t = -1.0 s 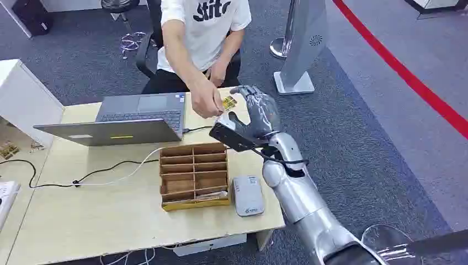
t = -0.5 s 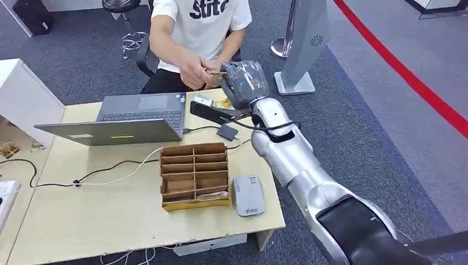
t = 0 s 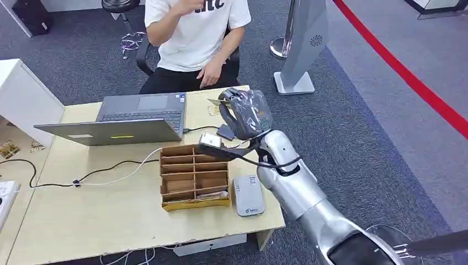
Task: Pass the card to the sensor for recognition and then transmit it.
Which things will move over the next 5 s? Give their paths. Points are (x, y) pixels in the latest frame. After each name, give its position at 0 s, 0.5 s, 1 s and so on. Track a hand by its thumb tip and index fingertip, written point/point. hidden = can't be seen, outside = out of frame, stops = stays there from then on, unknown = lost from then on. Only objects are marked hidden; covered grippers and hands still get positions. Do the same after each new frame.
gold card: (219, 102) (244, 143) (266, 177) (263, 195) (278, 187) (213, 91) (205, 84) (198, 77) (190, 70) stops
robot hand: (221, 105)/(220, 97) (244, 148)/(244, 140) (264, 180)/(264, 172) (263, 198)/(263, 190) (276, 190)/(276, 182) (215, 96)/(213, 86) (203, 87)/(199, 71) (192, 79)/(186, 57) (180, 70)/(173, 42) (198, 129)/(190, 96) (215, 189)/(208, 149)
human hand on the left: (199, 1)/(204, 5) outside (171, 76)/(168, 79) (172, 82)/(169, 86) (171, 66)/(169, 70) (185, 54)/(180, 61) (186, 59)/(183, 65) (187, 63)/(185, 70) (189, 67)/(188, 74) stops
human hand on the right: (197, 78)/(201, 87) (198, 74)/(202, 83) (200, 75)/(203, 83) (199, 75)/(203, 81) (201, 72)/(203, 81) (203, 79)/(206, 88) (200, 76)/(201, 85) (197, 72)/(196, 82) (195, 69)/(192, 78) stops

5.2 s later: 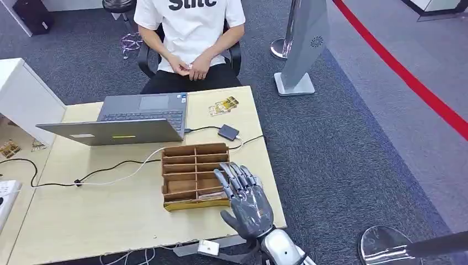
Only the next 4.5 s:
gold card: (190, 69) (190, 69) (190, 69) (190, 69) (190, 69) (189, 69) (188, 70) (196, 72) (199, 74) (202, 74)
white card: (212, 195) (212, 195) (212, 195) (212, 195) (212, 195) hidden hidden hidden hidden (194, 70)
robot hand: (222, 212)/(215, 171) (215, 217)/(206, 176) (212, 219)/(202, 178) (208, 217)/(199, 177) (207, 214)/(198, 177) (206, 200)/(202, 186) (206, 186)/(203, 175) (182, 139)/(180, 130) (154, 104)/(147, 89) (154, 124)/(130, 83)
human hand on the left: (189, 68)/(187, 74) (189, 68)/(187, 74) (189, 68)/(188, 74) (190, 68)/(188, 74) (190, 68)/(188, 74) (189, 68)/(188, 75) (188, 68)/(187, 77) (179, 64)/(167, 82) (172, 88)/(161, 117) (189, 65)/(187, 70)
human hand on the right: (192, 67)/(191, 79) (192, 67)/(191, 79) (192, 67)/(192, 80) (192, 67)/(192, 80) (192, 67)/(192, 80) (192, 68)/(192, 80) (190, 68)/(192, 79) (195, 69)/(196, 82) stops

